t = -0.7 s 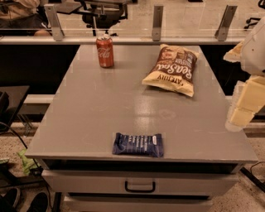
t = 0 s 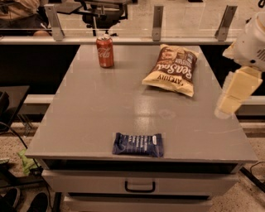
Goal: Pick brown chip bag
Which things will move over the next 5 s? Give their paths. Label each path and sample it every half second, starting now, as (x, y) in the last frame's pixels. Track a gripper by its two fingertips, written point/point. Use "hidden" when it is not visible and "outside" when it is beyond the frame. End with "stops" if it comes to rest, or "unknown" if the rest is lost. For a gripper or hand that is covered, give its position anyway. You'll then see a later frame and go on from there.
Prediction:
brown chip bag: (173, 70) (173, 70) (173, 70) (173, 70) (173, 70) (173, 70) (173, 70) (173, 69) (173, 67) (172, 62) (171, 53)
robot gripper with yellow fingers: (222, 115)/(221, 102) (204, 98)/(207, 88) (185, 80)/(194, 75) (174, 71)/(191, 67) (164, 64)/(193, 61) (158, 65)/(193, 62) (155, 67)/(191, 64) (162, 64)/(184, 63) (168, 60)/(180, 59) (172, 53)/(178, 52) (173, 43)/(178, 42)

